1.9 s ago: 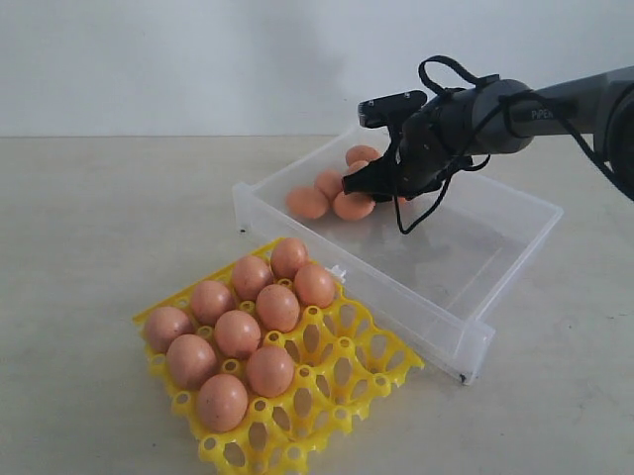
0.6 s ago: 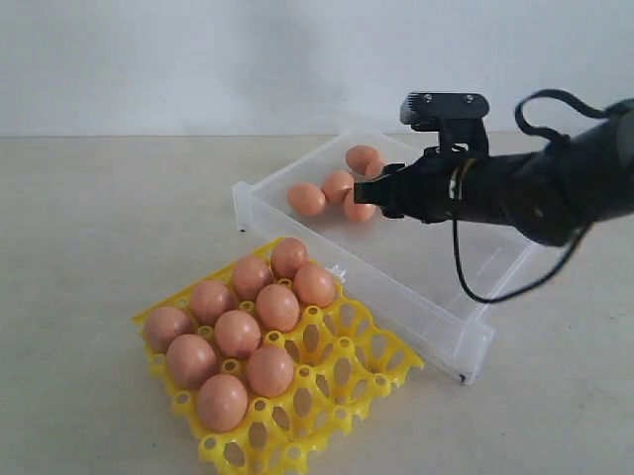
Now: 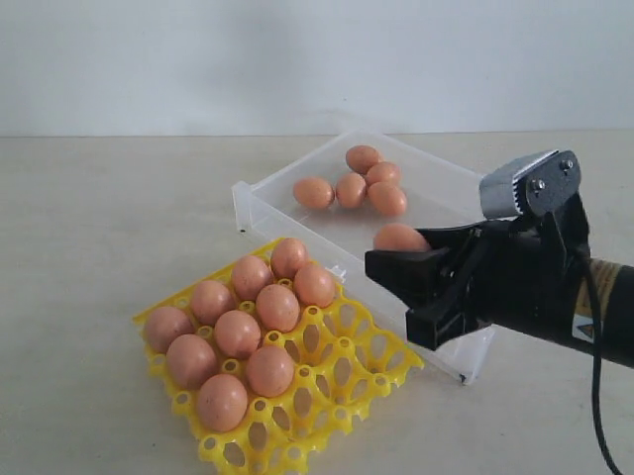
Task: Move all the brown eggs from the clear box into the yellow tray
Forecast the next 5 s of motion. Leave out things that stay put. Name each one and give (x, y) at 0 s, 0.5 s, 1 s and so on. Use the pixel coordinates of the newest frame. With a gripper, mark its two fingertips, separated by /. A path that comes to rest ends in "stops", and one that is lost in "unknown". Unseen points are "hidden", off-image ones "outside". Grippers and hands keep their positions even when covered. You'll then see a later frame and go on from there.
brown egg: (401, 243) (396, 205) (351, 244) (306, 284) (284, 308) (291, 309) (296, 317) (307, 337) stops
brown egg: (387, 199) hidden hidden hidden (444, 198) stops
brown egg: (313, 193) (313, 191) (319, 191) (324, 192) stops
robot's right gripper: (368, 262)/(399, 242) (364, 217)/(395, 194) (315, 100)/(341, 101) (261, 319)/(269, 294) (265, 339)/(281, 312) (273, 326)/(293, 303) (273, 326)/(294, 304) (268, 329)/(296, 301) (260, 297)/(291, 272) outside (426, 169)/(461, 152)

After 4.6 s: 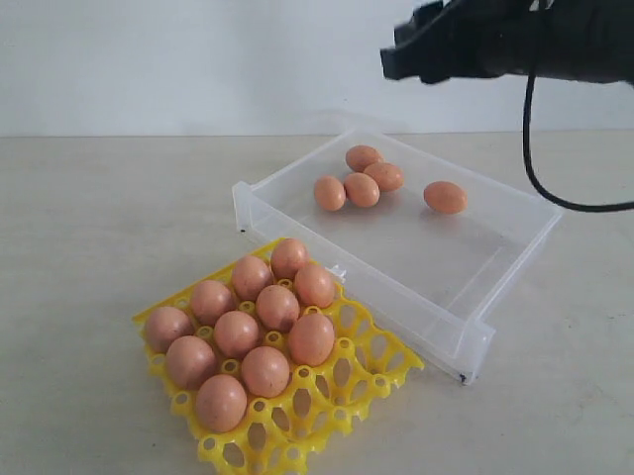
brown egg: (445, 197) (445, 197) (445, 197) (447, 208) (449, 212) (401, 158) hidden hidden hidden (452, 4) (443, 9)
robot's right gripper: (398, 57)/(444, 40) (424, 179)/(457, 162) (421, 191)/(441, 165) (422, 213)/(440, 187) (425, 219)/(444, 197) (382, 150)/(410, 138) (371, 173)/(403, 159) (389, 203)/(417, 176) outside outside outside

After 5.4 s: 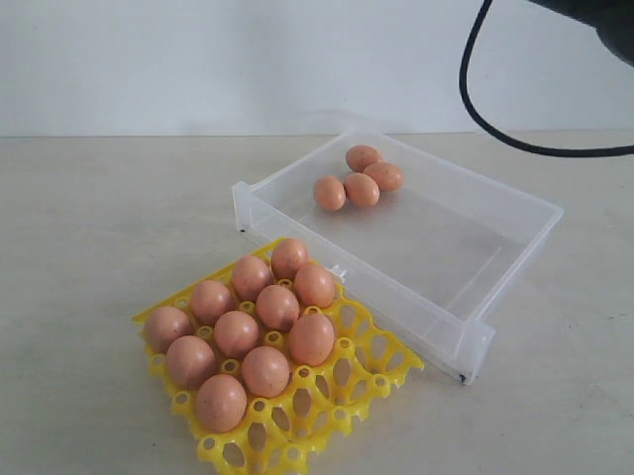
brown egg: hidden hidden hidden (365, 298) (348, 288) (343, 297) (344, 301) (347, 309) stops
robot's right gripper: outside (374, 57)/(388, 79) (320, 257)/(333, 255) (340, 273)/(357, 259) (323, 286)/(341, 266) (319, 288)/(337, 270) (315, 297)/(336, 274) (316, 266)/(341, 249) (389, 111)/(431, 98) (361, 164)/(394, 145) (335, 171)/(364, 152)

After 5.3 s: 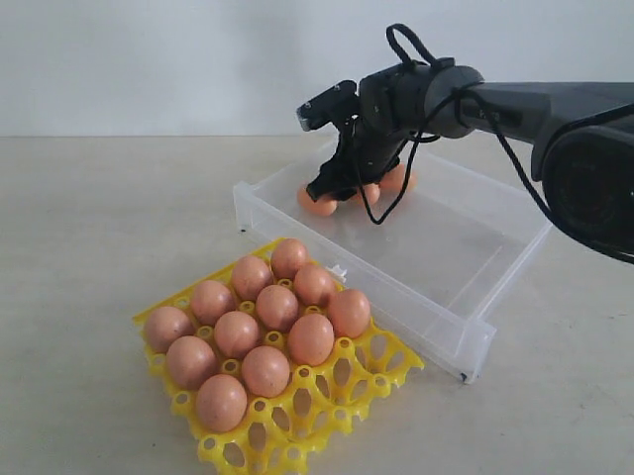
brown egg: (348, 313) (348, 313) (348, 313) (348, 313) (348, 313) (348, 313) (348, 313) (348, 313) (348, 313) (348, 308) (348, 299)
brown egg: (364, 191) (367, 191) (366, 161) (412, 190) (458, 228) hidden (332, 154) (212, 298) (193, 420) (216, 427) (218, 411)
brown egg: (396, 179) (403, 183) (398, 185) (399, 186) (400, 186) (401, 187) (401, 186) hidden (402, 185) (403, 184) (411, 183)
brown egg: (317, 200) (311, 195) (324, 191) (342, 184) (357, 176) (357, 176) (358, 176) hidden (358, 176) stops
robot's right gripper: (338, 196)/(366, 177) (342, 195)/(365, 182) (337, 154)/(366, 149) (403, 154)/(439, 150) (427, 193)/(463, 194) (443, 49)/(480, 55) (264, 114)/(288, 108) (110, 330)/(139, 297) (143, 430)/(168, 396) (172, 434)/(197, 397) (184, 431)/(208, 394)

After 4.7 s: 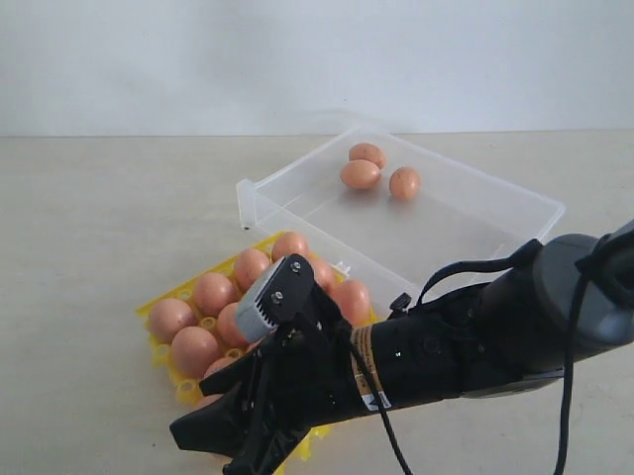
brown egg: (348, 303) (348, 297) (348, 295) (348, 295) (348, 295) hidden hidden hidden (342, 282) (342, 284) (342, 289)
brown egg: (220, 427) (217, 400) (228, 383) (226, 393) (219, 410) (233, 413) (259, 406) (259, 406) (259, 406) (256, 408) (249, 413)
brown egg: (404, 183) (415, 183) stops
yellow egg tray: (278, 351) (278, 346) (278, 345) (278, 344) (278, 344) (277, 340) stops
robot's right gripper: (180, 434)/(204, 397) (177, 417)/(201, 378) (191, 391)/(215, 352) (191, 391)/(216, 351) (187, 416)/(213, 379) (194, 418)/(220, 381) (257, 370)/(283, 335) (218, 321)/(246, 281) (353, 61)/(354, 61) (268, 194)/(268, 194) (252, 368)/(252, 368)

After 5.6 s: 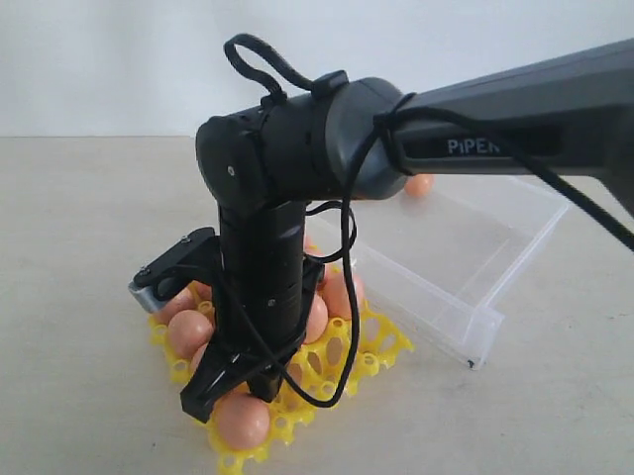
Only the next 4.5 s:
brown egg: (418, 180) (416, 180) (411, 179) (412, 179) (414, 179) (410, 178) (406, 176) (405, 175) (417, 157) (436, 128)
robot's right gripper: (262, 394)/(262, 394) (252, 249)/(252, 249) (388, 105)/(388, 105) (392, 172)/(396, 172) (382, 168)/(416, 167) (388, 177)/(421, 179) (387, 175)/(418, 182) (387, 172)/(414, 178) (391, 146)/(420, 149) (397, 117)/(431, 118)

